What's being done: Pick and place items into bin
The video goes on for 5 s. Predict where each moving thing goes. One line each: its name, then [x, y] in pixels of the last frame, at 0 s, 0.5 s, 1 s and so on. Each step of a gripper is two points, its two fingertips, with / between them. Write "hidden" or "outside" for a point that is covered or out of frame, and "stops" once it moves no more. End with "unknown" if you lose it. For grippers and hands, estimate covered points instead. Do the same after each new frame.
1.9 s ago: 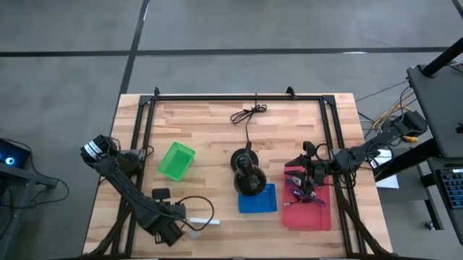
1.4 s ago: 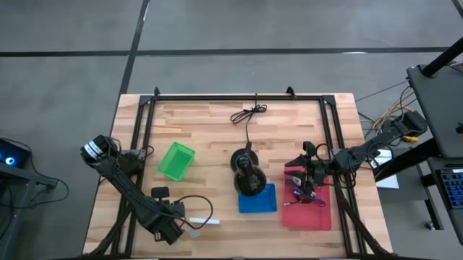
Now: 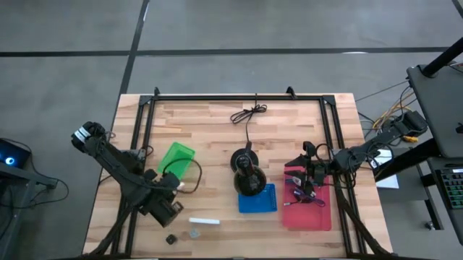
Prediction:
white labeled box: [173, 193] [173, 177] [174, 161] [173, 158] hidden hidden hidden [175, 162] stops
robot's left gripper: [170, 193]/[170, 194] [172, 168]/[173, 169] [176, 154]/[177, 154] [176, 152]/[177, 153] [176, 153]/[177, 154] [176, 153]/[178, 156] [176, 151]/[179, 154] [192, 156]/[194, 160] [213, 173]/[214, 179] [223, 172]/[226, 183] [214, 194]/[217, 206]

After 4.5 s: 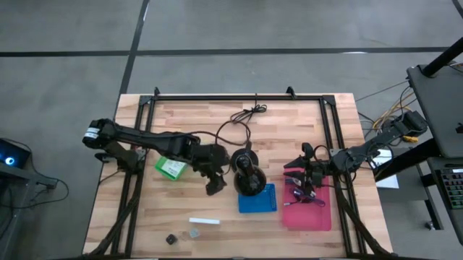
robot's left gripper: [223, 172]/[226, 183] [214, 194]/[217, 206] [213, 204]/[215, 217] [211, 214]/[215, 227] [209, 213]/[212, 226] [208, 218]/[212, 231] [204, 214]/[207, 227] [203, 213]/[205, 222] [202, 215]/[203, 216] [192, 197]/[193, 198] [195, 179]/[196, 180]

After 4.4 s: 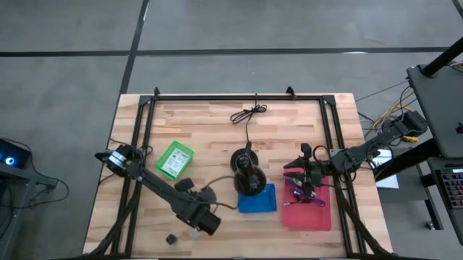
robot's left gripper: [196, 202]/[197, 203] [194, 182]/[195, 183] [192, 171]/[193, 171] [173, 161]/[174, 161] [170, 156]/[171, 157] [170, 157]/[171, 157] [171, 158]/[172, 159] [170, 157]/[173, 160] [172, 157]/[178, 163] [180, 160]/[186, 167] [188, 196]/[196, 201]

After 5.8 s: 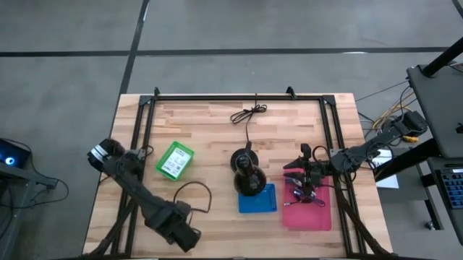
robot's left gripper: [172, 233]/[181, 238] [170, 242]/[178, 246] [164, 239]/[172, 244] [165, 238]/[173, 243] [162, 239]/[169, 245] [167, 236]/[173, 243] stops

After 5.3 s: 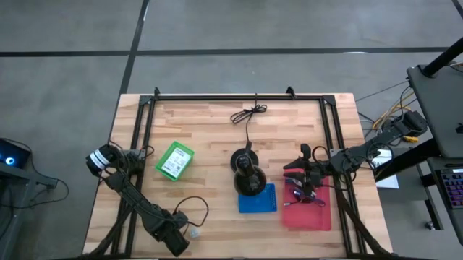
small black adapter: hidden hidden hidden [233, 210] [240, 208] [246, 205] [248, 204] [249, 203] [250, 203] [251, 204] [262, 197]
robot's left gripper: [167, 237]/[172, 244] [167, 238]/[170, 243] [183, 219]/[186, 225] [224, 208]/[224, 216] [244, 202]/[244, 209] [249, 202]/[249, 209] [250, 199]/[251, 205] [250, 196]/[251, 203] [250, 196]/[251, 203] [250, 196]/[251, 206] [250, 196]/[251, 207]

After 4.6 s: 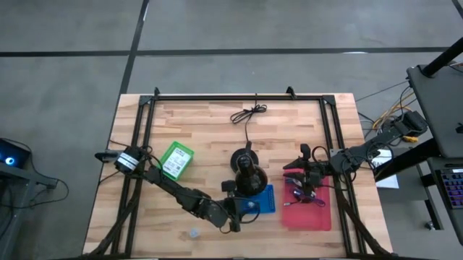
small black adapter: [252, 204] [265, 195] stops
robot's left gripper: [250, 196]/[251, 207] [250, 196]/[252, 207] [252, 197]/[254, 208] [243, 197]/[244, 209] [221, 209]/[226, 217] [201, 224]/[209, 228] [189, 232]/[199, 233] [187, 234]/[197, 236] [188, 230]/[197, 234] [190, 228]/[197, 235] [192, 227]/[198, 234]

